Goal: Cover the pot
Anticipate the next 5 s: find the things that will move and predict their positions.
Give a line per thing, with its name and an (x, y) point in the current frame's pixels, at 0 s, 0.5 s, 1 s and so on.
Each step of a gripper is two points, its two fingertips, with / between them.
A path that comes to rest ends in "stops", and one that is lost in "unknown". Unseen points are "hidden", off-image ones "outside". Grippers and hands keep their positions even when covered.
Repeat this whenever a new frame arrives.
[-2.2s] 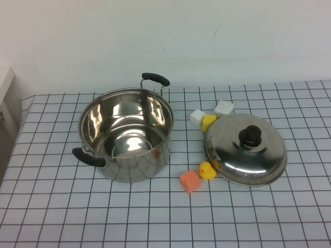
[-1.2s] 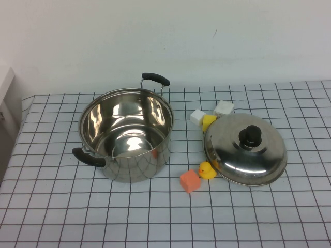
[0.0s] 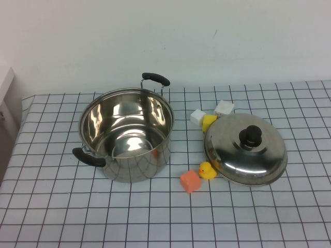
steel pot lid with black knob: (245, 149) (245, 149) (245, 149) (245, 149) (245, 149) (246, 150) (258, 136) (215, 101) (146, 97) (123, 112) (124, 119)
robot's right gripper: outside outside (308, 90)/outside (260, 105)/(281, 105) (245, 124)/(264, 123) (244, 134)/(261, 134) (255, 118)/(270, 116) (213, 66)/(230, 58) (122, 78)/(136, 69) (109, 96)/(121, 87) (109, 102)/(121, 94)

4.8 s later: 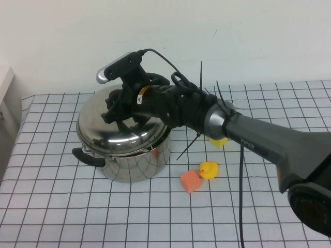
robot's right gripper: (109, 102)/(122, 94) (114, 99)/(127, 91) (115, 99)/(128, 92) (116, 105)/(129, 98) (113, 110)/(134, 97) (129, 27)/(135, 23) (221, 61)/(223, 59) (324, 158)/(326, 155) outside outside outside

